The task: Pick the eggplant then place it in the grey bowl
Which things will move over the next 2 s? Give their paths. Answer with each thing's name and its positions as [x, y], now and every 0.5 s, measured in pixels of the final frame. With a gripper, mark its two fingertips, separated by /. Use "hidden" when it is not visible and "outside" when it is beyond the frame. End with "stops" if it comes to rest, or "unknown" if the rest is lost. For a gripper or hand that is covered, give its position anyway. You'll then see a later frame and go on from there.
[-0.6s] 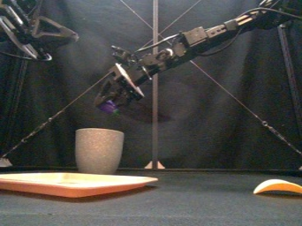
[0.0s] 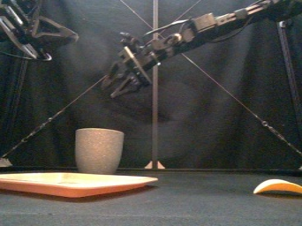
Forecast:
right gripper: [102, 87]/[112, 97] [169, 38]/[170, 52] [231, 14]/[224, 32] [247, 16]/[237, 35] [248, 20]/[237, 39]

